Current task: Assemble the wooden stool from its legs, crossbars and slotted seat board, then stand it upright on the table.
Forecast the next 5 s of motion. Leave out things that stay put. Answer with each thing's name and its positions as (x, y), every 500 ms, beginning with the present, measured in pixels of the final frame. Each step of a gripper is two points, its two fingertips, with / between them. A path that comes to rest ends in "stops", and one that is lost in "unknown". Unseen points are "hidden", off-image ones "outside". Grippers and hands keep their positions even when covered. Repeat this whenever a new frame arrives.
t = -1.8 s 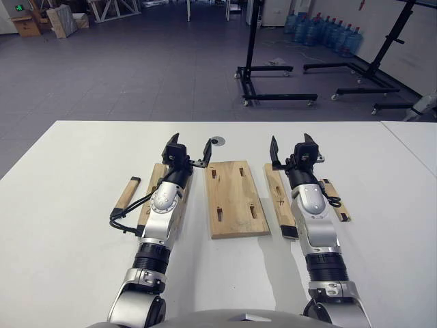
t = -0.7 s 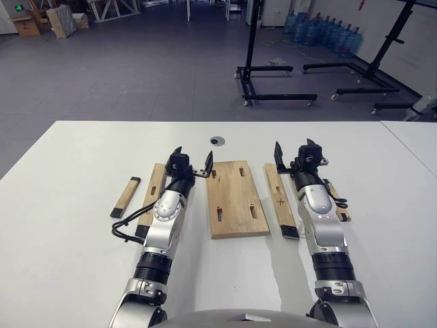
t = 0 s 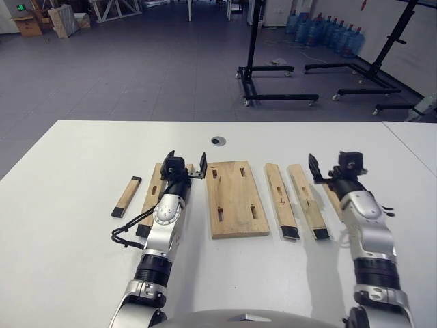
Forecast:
short wooden crossbar: (335, 200) (330, 198) (330, 195) (329, 191) (314, 189) (276, 187) (239, 186) (231, 177) (223, 167) (214, 158) (184, 160)
left gripper: (174, 150)/(205, 152) (173, 154)/(203, 155) (176, 153)/(204, 151) (179, 151)/(204, 147) (188, 150)/(209, 146) (205, 151)/(220, 147) (223, 152)/(230, 149) (215, 147)/(222, 145) (208, 143)/(214, 140) (201, 138)/(206, 136) (173, 141)/(179, 139)
right gripper: (309, 153)/(341, 152) (326, 206)/(354, 205) (326, 203)/(348, 202) (327, 200)/(342, 200) (314, 200)/(326, 199) (280, 203)/(293, 200) (246, 206)/(260, 202) (249, 196)/(262, 193) (253, 186)/(263, 184) (257, 176)/(264, 176) (262, 164)/(274, 164)

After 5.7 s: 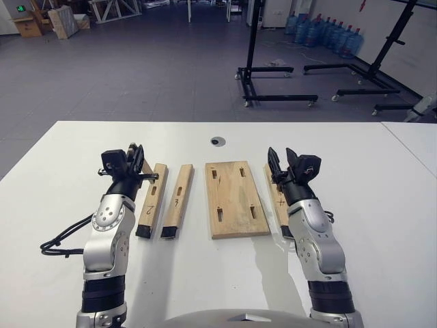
short wooden crossbar: (142, 163) (143, 168) (145, 174) (146, 176) (148, 176) (152, 176) stops
left gripper: (135, 146)/(141, 144) (136, 150)/(142, 149) (137, 155)/(143, 154) (139, 158)/(146, 157) (142, 158)/(150, 158) (143, 156)/(160, 156) (135, 106)/(153, 106) (154, 125)/(169, 126) (144, 107)/(161, 107) (141, 145)/(162, 146) (137, 183)/(164, 184)
right gripper: (270, 147)/(287, 148) (269, 148)/(285, 149) (268, 148)/(283, 150) (269, 148)/(284, 149) (269, 145)/(285, 147) (269, 143)/(285, 145) (267, 142)/(283, 143) (264, 141)/(279, 143) (268, 143)/(283, 146) (268, 147)/(283, 148) (268, 150)/(283, 151)

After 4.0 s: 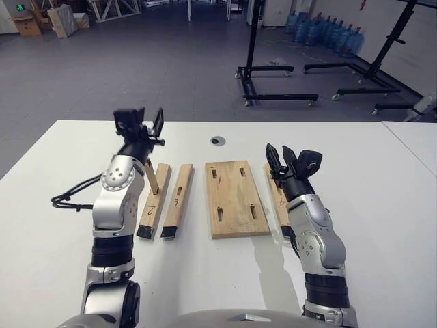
short wooden crossbar: (153, 176) (153, 176) (153, 176) (153, 176) (153, 176) (150, 174) (160, 161) (173, 145) (186, 130) (195, 132) (201, 136)
wooden leg marked 2: (155, 201) (155, 201) (155, 201) (155, 201) (156, 201) (155, 200) (173, 185) (197, 167) (221, 149) (231, 154) (236, 161)
left gripper: (144, 107)/(161, 107) (141, 145)/(162, 146) (137, 183)/(164, 184) (135, 215)/(165, 216) (139, 213)/(163, 214) (143, 209)/(159, 209) (161, 198)/(174, 200) (181, 186)/(194, 189) (202, 175)/(213, 178) (209, 179)/(220, 185) (210, 184)/(221, 192)
right gripper: (268, 143)/(283, 146) (268, 147)/(283, 148) (268, 150)/(283, 151) (268, 152)/(283, 154) (264, 153)/(280, 154) (264, 154)/(280, 155) (257, 142)/(270, 144) (247, 127)/(259, 130) (237, 112)/(247, 116) (227, 120)/(235, 123) (228, 132)/(238, 133)

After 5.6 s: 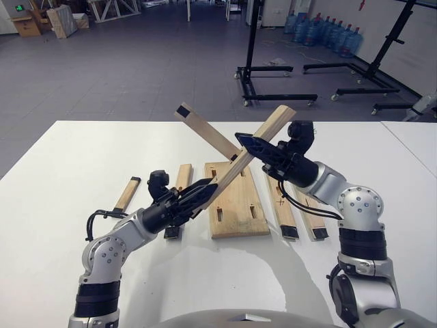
short wooden crossbar: (208, 133) (232, 103) (234, 133) (235, 143) (236, 148) (236, 153) (237, 151) (237, 148) (238, 146) (243, 146) (245, 146)
wooden leg marked 2: (242, 161) (268, 122) (265, 141) (266, 148) (268, 151) (269, 155) (269, 154) (269, 152) (268, 151) (272, 152) (274, 152)
slotted wooden seat board: (234, 199) (234, 199) (234, 199) (233, 203) (231, 209) (230, 214) (229, 214) (228, 213) (227, 213) (230, 212) (231, 212)
left gripper: (213, 178)/(218, 184) (188, 167)/(195, 171) (184, 168)/(197, 171) (185, 170)/(199, 173) (187, 172)/(201, 175) (188, 174)/(203, 177) (195, 180)/(210, 185) (201, 186)/(216, 192) (207, 191)/(223, 200) (213, 196)/(229, 213) (215, 196)/(231, 214)
right gripper: (235, 134)/(246, 135) (255, 110)/(268, 111) (250, 142)/(255, 129) (250, 152)/(253, 136) (253, 155)/(254, 140) (255, 158)/(255, 144) (269, 137)/(274, 122) (282, 117)/(292, 99) (296, 96)/(310, 77) (281, 93)/(296, 71) (277, 102)/(290, 80)

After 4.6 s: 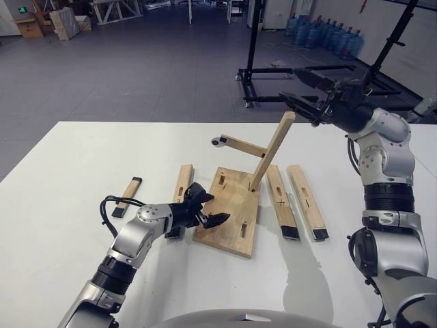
wooden leg marked 1: (307, 202) (307, 202) (307, 202) (307, 202) (307, 202) (307, 202) (307, 202) (305, 200) (306, 199) (288, 184) (265, 167)
left gripper: (214, 197)/(230, 215) (216, 196)/(231, 214) (217, 195)/(233, 213) (216, 196)/(231, 213) (213, 195)/(229, 211) (208, 194)/(226, 207) (204, 194)/(223, 204) (201, 189)/(221, 197) (199, 186)/(221, 194) (202, 175)/(219, 180) (206, 161)/(217, 164)
right gripper: (279, 93)/(293, 70) (277, 105)/(289, 82) (275, 117)/(285, 95) (264, 134)/(272, 114) (259, 138)/(268, 118) (277, 155)/(292, 144) (296, 173)/(315, 170) (301, 204)/(324, 202) (306, 214)/(324, 212) (295, 210)/(311, 207) (279, 203)/(295, 201)

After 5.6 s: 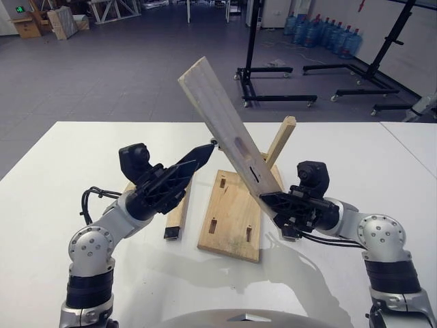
slotted wooden seat board: (234, 216) (234, 216) (234, 216) (234, 216) (234, 216) (234, 216) (234, 216) (235, 218) (239, 221) (243, 224) (244, 226)
wooden leg marked 1: (238, 146) (230, 156) (223, 166) (221, 167) (214, 156) (188, 129) (190, 133) (198, 144) (205, 154) (209, 160) (208, 161)
left gripper: (210, 146)/(214, 144) (222, 143)/(216, 151) (235, 140)/(217, 159) (232, 139)/(221, 153) (223, 130)/(215, 140) (190, 113)/(193, 120) (195, 121)/(202, 131) (203, 133)/(209, 143) (209, 142)/(216, 153) (214, 149)/(219, 161) (212, 150)/(218, 161)
right gripper: (259, 196)/(275, 193) (259, 207)/(275, 200) (259, 217)/(275, 206) (261, 218)/(275, 206) (259, 206)/(273, 199) (264, 177)/(273, 176) (262, 195)/(259, 184) (251, 243)/(244, 223) (255, 266)/(243, 243) (266, 271)/(250, 249) (269, 273)/(253, 251)

